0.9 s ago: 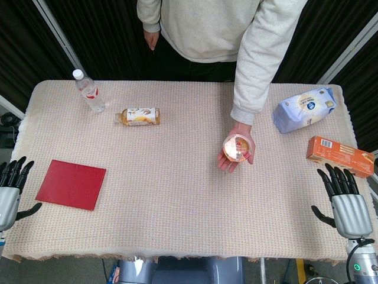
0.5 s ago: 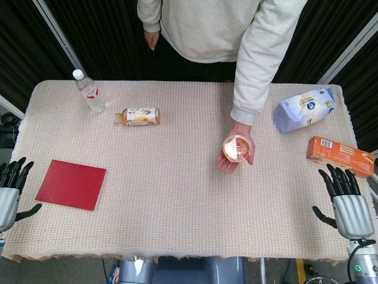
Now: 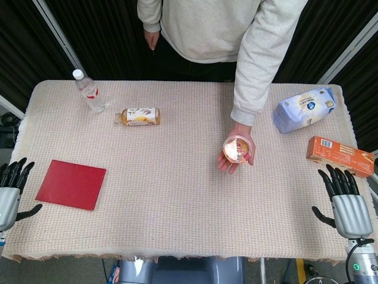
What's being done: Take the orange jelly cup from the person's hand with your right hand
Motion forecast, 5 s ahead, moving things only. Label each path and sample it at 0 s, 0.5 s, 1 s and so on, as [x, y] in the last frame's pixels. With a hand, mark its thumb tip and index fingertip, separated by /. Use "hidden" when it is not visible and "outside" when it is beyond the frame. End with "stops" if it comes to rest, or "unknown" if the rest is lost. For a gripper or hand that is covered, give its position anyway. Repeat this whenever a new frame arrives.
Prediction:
orange jelly cup: [237, 150] [238, 150] [239, 150] [237, 149] [236, 149] [236, 149] [235, 146] [241, 153] [254, 176] [263, 190] [271, 194]
right robot hand: [312, 207]/[318, 170] [303, 195]/[311, 155] [272, 171]/[276, 130] [241, 168]/[240, 128] [235, 167]/[234, 129] [233, 165]/[234, 132] [232, 161]/[233, 130] [240, 168]/[239, 135] [253, 191]/[252, 158] [260, 202]/[262, 171] [268, 204]/[270, 167]
human hand on the right: [252, 165]/[230, 173] [252, 165]/[231, 174] [252, 165]/[231, 174] [250, 164]/[231, 172] [248, 164]/[230, 172] [248, 164]/[229, 173] [247, 164]/[228, 173] [245, 162]/[225, 171] [245, 162]/[223, 170] stops

